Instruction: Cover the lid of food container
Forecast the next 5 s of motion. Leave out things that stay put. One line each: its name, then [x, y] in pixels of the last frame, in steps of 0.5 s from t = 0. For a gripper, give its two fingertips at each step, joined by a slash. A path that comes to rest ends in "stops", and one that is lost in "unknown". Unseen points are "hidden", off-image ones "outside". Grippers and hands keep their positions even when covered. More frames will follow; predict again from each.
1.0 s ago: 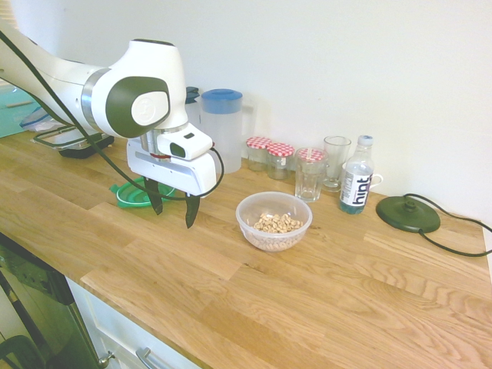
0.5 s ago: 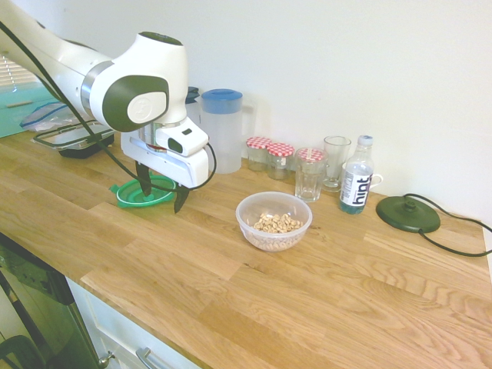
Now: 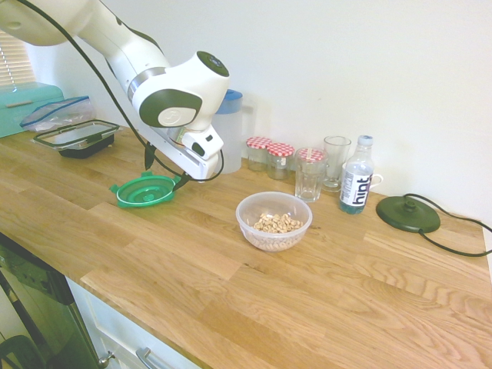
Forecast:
green plastic lid: [146, 191] [146, 191] [146, 191] [145, 191] [145, 190] [143, 189] [138, 184] [134, 168] [187, 153] [268, 140] [294, 160]
gripper: [175, 189]/[152, 169] [183, 192]/[162, 172] [172, 198]/[154, 174] [166, 201]/[151, 177] [165, 201]/[155, 185] [163, 200]/[160, 195] [158, 191]/[157, 190] [154, 161]/[153, 160] [214, 132]/[213, 133] [281, 105]/[280, 106] [307, 130]/[306, 131]

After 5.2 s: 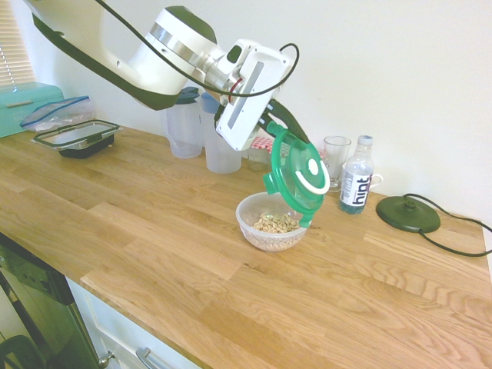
green plastic lid: [298, 171] [293, 177] [288, 182] [283, 188] [281, 193] [276, 192] [273, 191] [270, 191] [268, 191] [262, 195] [259, 200]
clear plastic bowl of cereal: [274, 221] [274, 221] [274, 221] [274, 221] [271, 221] [268, 220] [265, 220] [261, 219] [257, 218] stops
gripper: [303, 140]/[302, 141] [292, 151]/[291, 152] [287, 155]/[286, 156] [282, 158]/[282, 159] [280, 163]/[280, 164] [275, 162]/[274, 163] [272, 160]/[272, 161] [270, 158]/[270, 160] [268, 161]/[267, 162] [260, 164]/[259, 165] [252, 168]/[241, 183]

